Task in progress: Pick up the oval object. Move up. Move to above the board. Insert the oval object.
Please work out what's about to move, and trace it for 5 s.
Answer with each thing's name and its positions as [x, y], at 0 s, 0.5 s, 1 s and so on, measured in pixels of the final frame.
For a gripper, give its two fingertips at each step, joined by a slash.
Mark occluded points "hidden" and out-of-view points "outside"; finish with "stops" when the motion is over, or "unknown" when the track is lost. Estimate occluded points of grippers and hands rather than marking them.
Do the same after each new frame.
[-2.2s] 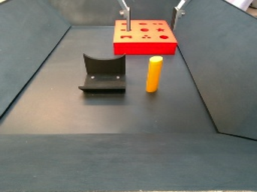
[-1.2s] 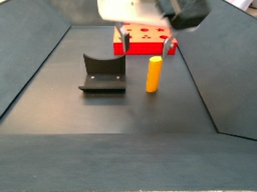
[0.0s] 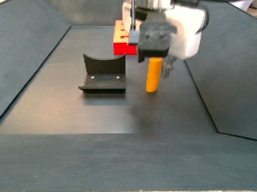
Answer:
yellow oval peg: [154, 74] [155, 75] [155, 75] [155, 74] [155, 66] [162, 49] [173, 26] [184, 9] hidden hidden hidden
gripper: [142, 62]/[163, 76] [148, 67]/[158, 73] [149, 68]/[158, 74] [150, 68]/[159, 75] [150, 58]/[160, 65] [155, 43]/[166, 50] [168, 13]/[180, 19] outside outside outside outside

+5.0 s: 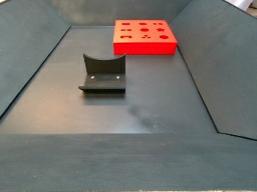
yellow oval peg: hidden hidden hidden [140, 2] [140, 6] [141, 10] [142, 12] [145, 16] [147, 19] [146, 23] [145, 27]
gripper: outside outside outside outside outside [137, 4]/[147, 4] [137, 7]/[147, 7] [140, 11]/[149, 10] [142, 14]/[151, 14] [145, 20]/[154, 20] [142, 23]/[151, 24]

